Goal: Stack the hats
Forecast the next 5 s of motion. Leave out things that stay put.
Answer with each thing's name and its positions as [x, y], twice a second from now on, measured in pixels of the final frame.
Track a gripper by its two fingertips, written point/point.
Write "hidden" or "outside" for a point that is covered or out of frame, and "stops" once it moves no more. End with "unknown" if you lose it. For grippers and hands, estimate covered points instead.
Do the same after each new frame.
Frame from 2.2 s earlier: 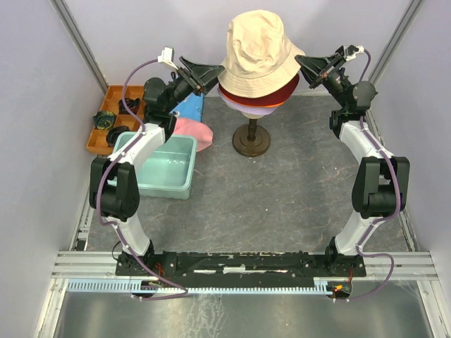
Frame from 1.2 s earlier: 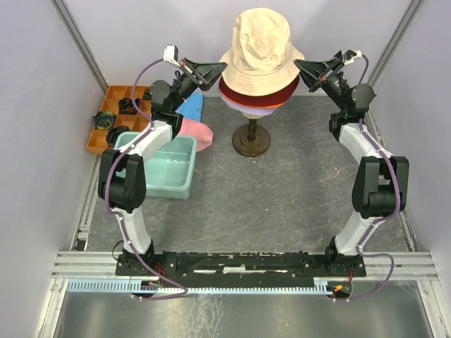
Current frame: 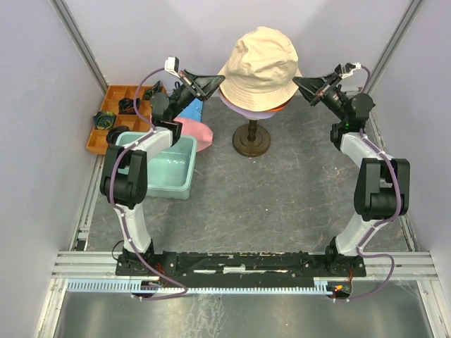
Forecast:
beige bucket hat: [261, 70] [260, 68] [249, 70] [249, 70] [249, 69] [249, 69] [249, 69] [249, 69] [250, 68] [251, 64] [250, 59]
dark wooden hat stand: [252, 127] [252, 127] [243, 127] [243, 127] [243, 127] [244, 127] [244, 127] [244, 127] [244, 127] [243, 126] [242, 124]
red, orange and lavender hats: [257, 85] [256, 84] [247, 85] [247, 85] [247, 85] [247, 85] [247, 84] [247, 84] [248, 84] [249, 81] [249, 76]
robot's left gripper: [223, 76]/[223, 76] [221, 66]/[221, 65] [218, 62]/[218, 60] [188, 75]/[186, 70] [207, 98]/[204, 92] [217, 108]/[216, 100] [219, 103]/[218, 95] [221, 100]/[220, 92] [223, 96]/[223, 92] [223, 89]/[223, 88] [220, 78]/[220, 78]
robot's right gripper: [294, 81]/[294, 81] [289, 84]/[289, 84] [277, 88]/[277, 88] [278, 89]/[278, 89] [277, 88]/[277, 88] [276, 88]/[276, 88] [276, 88]/[276, 88] [276, 88]/[276, 88] [276, 88]/[276, 88] [273, 96]/[274, 100] [283, 103]/[285, 105]

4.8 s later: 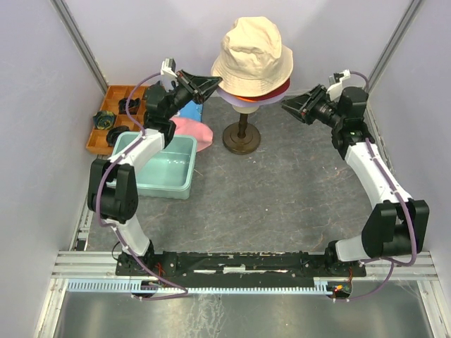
beige bucket hat: [252, 58] [245, 61] [242, 62] [242, 62] [241, 61] [241, 61] [241, 61] [245, 63] stops
robot's left gripper: [222, 79]/[222, 78] [214, 80]/[214, 79] [210, 79]/[210, 79] [210, 79]/[210, 79] [209, 79]/[209, 78] [209, 79]/[209, 78] [209, 78]/[209, 78] [211, 77]/[211, 77] [209, 77]/[209, 77] [209, 78]/[209, 77] [205, 102]/[205, 102]
robot's right gripper: [281, 103]/[282, 106] [290, 81]/[292, 85] [296, 57]/[294, 65] [294, 50]/[290, 59] [285, 52]/[282, 60] [283, 50]/[280, 58] [275, 54]/[275, 54] [281, 68]/[281, 68] [278, 68]/[278, 68] [277, 74]/[277, 74] [277, 76]/[277, 76]

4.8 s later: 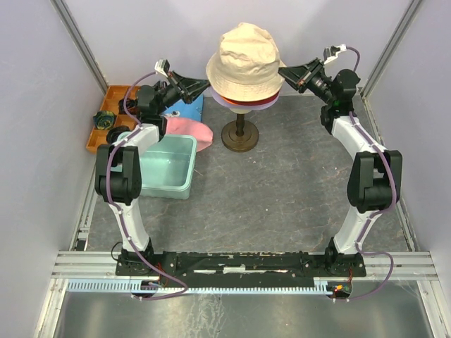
teal plastic bin: [151, 165] [151, 165] [151, 165] [151, 165] [148, 173] [144, 181] [142, 187] stops
robot's left gripper: [209, 82]/[208, 82] [205, 103]/[205, 103] [201, 88]/[201, 88] [184, 120]/[195, 113] [183, 131]/[200, 124] [182, 141]/[200, 136] [173, 148]/[192, 144] [178, 130]/[199, 126] [187, 127]/[209, 128] [186, 131]/[207, 131] [184, 140]/[204, 140]
robot's right gripper: [276, 75]/[276, 75] [277, 75]/[277, 75] [271, 94]/[274, 102] [280, 98]/[288, 112] [284, 103]/[294, 115] stops

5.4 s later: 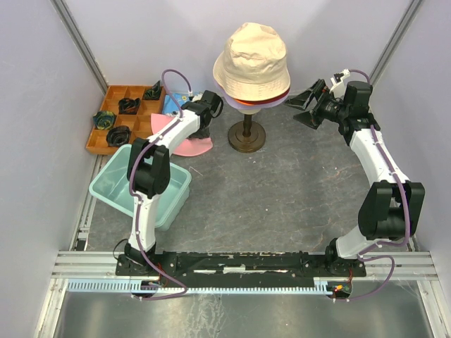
pink bucket hat: [181, 137] [178, 133] [189, 75] [180, 55] [168, 46] [173, 45] [175, 44] [175, 43] [175, 42] [175, 42] [182, 63]
robot's left gripper: [189, 138]/[197, 138] [182, 132]/[182, 132] [180, 69]/[180, 69] [163, 46]/[163, 46] [160, 62]/[160, 62] [163, 45]/[163, 45] [164, 42]/[164, 42] [165, 43]/[165, 43] [165, 42]/[165, 42] [164, 41]/[164, 41] [145, 50]/[140, 43]
robot's right gripper: [286, 103]/[294, 116] [286, 103]/[294, 116] [286, 99]/[294, 112] [258, 88]/[264, 97] [243, 84]/[245, 96] [228, 72]/[225, 90] [212, 52]/[206, 68] [197, 52]/[193, 67] [193, 43]/[189, 58] [185, 46]/[185, 49] [178, 49]/[178, 49]

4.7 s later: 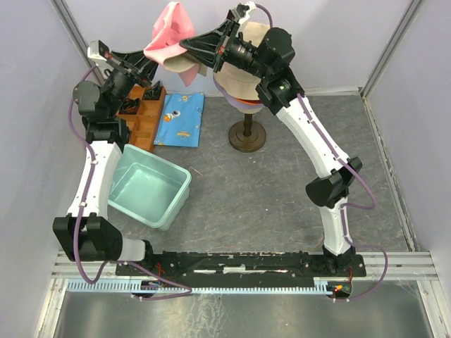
pink bucket hat: [175, 44] [188, 82] [190, 97] [197, 104] [203, 110] [206, 111] [211, 111] [214, 112] [209, 111] [199, 109] [179, 95]
robot's left gripper: [160, 46]/[160, 46] [141, 62]/[134, 45] [135, 81]/[137, 63] [135, 98]/[142, 84] [150, 121]/[159, 111] [139, 69]/[156, 60] [176, 96]/[196, 97] [173, 109]/[194, 107] [177, 111]/[198, 109] [174, 119]/[184, 117] [149, 110]/[149, 110]
robot's right gripper: [180, 43]/[180, 43] [180, 49]/[180, 49] [180, 65]/[180, 65] [188, 71]/[188, 71] [190, 71]/[190, 71] [193, 75]/[193, 75] [198, 74]/[198, 74] [202, 75]/[202, 75] [200, 73]/[200, 73] [194, 74]/[194, 74] [183, 71]/[183, 71]

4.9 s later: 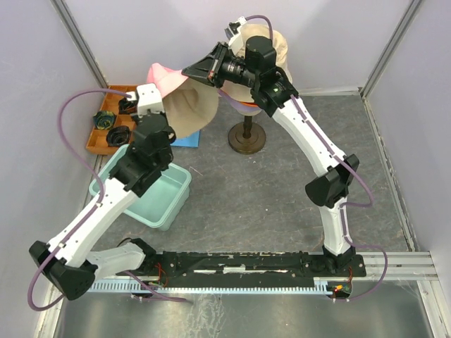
pink bucket hat: [181, 98] [163, 69] [190, 38] [214, 23] [229, 14] [236, 10] [243, 5] [250, 8] [256, 15] [258, 27] [256, 42]
robot's left gripper: [151, 112]/[151, 112] [140, 89]/[140, 89] [164, 29]/[164, 29] outside outside outside outside [221, 29]/[221, 29] [221, 30]/[221, 30] [224, 46]/[224, 46] [224, 64]/[224, 64]
robot's right gripper: [184, 71]/[184, 71] [175, 54]/[175, 54] [185, 41]/[185, 41] [225, 10]/[225, 10] outside outside outside [271, 24]/[271, 24] [273, 26]/[273, 26] [278, 43]/[278, 43] [282, 67]/[282, 67]

